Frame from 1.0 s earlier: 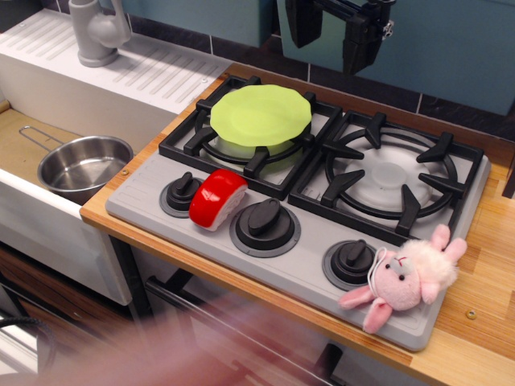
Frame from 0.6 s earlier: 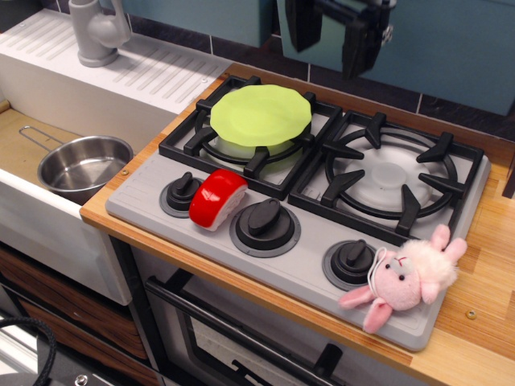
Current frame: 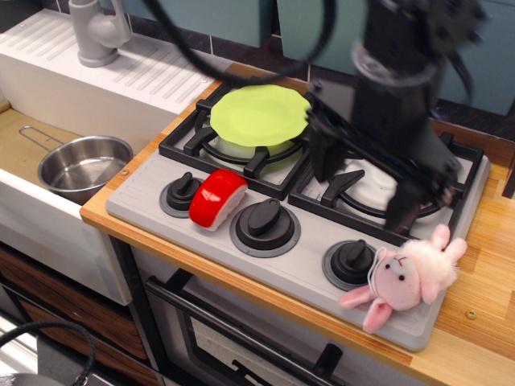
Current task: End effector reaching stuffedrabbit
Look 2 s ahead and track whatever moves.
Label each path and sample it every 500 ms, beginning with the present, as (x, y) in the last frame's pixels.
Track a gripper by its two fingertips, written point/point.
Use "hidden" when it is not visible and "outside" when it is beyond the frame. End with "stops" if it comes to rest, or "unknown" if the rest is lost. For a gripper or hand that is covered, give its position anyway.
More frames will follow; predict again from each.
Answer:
pink stuffed rabbit: (410, 276) (411, 276) (417, 275) (424, 278) (428, 275)
black robot gripper: (325, 179)/(397, 231) (360, 233)/(443, 284) (391, 266)/(464, 314) (386, 272)/(455, 321) (389, 270)/(454, 318)

